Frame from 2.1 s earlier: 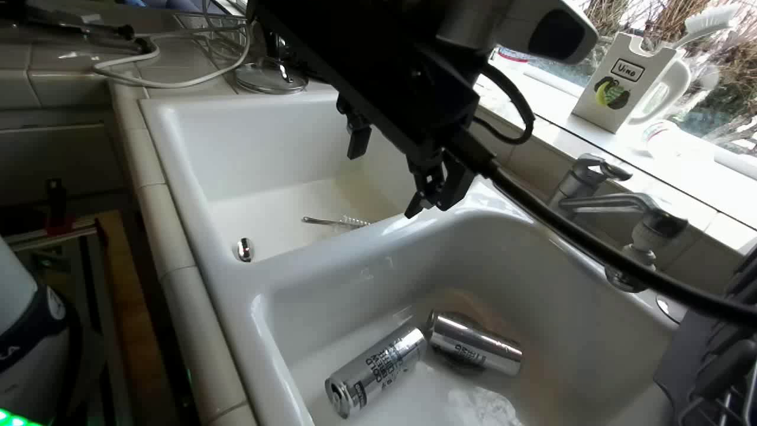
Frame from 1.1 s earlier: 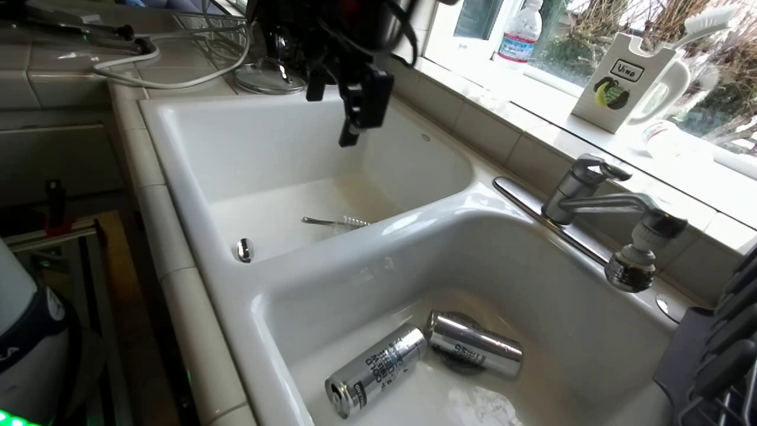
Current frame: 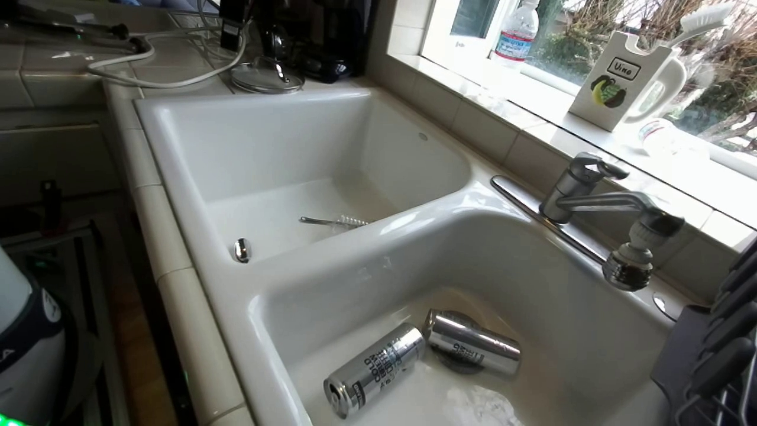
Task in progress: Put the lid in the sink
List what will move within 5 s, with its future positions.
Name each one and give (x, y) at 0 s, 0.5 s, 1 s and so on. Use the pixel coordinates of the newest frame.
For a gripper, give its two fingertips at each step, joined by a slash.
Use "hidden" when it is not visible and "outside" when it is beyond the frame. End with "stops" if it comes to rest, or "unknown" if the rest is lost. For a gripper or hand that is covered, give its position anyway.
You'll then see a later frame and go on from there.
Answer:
glass lid with metal handle: (266, 77) (266, 77) (266, 77) (266, 77) (266, 77) (266, 77) (265, 77) (263, 78) (267, 73) (274, 64) (297, 83)
gripper: (230, 53)/(234, 31) (229, 52)/(233, 30) (233, 37)/(246, 19) (240, 44)/(262, 31) (253, 54)/(276, 42) (245, 54)/(269, 46) (248, 57)/(270, 50) (259, 66)/(268, 62) (263, 67)/(267, 65) (268, 61)/(272, 59) (311, 32)/(316, 32)

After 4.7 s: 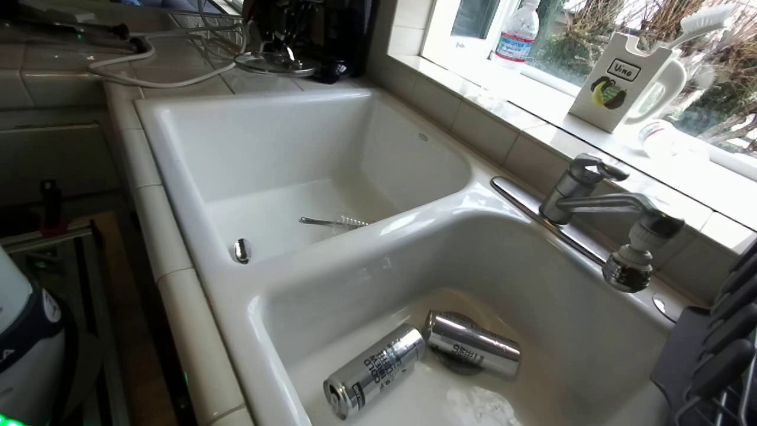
glass lid with metal handle: (277, 62) (307, 93) (338, 125) (345, 123) (350, 148) (349, 176) (348, 199) (347, 207) stops
gripper: (276, 49)/(280, 48) (335, 44)/(340, 43) (344, 118)/(349, 116) (348, 112)/(353, 111) (351, 138)/(355, 135) (350, 176)/(353, 172) (352, 193)/(355, 190) (350, 199)/(353, 195) (341, 189)/(349, 174) (359, 136)/(351, 117) (424, 88)/(389, 75)

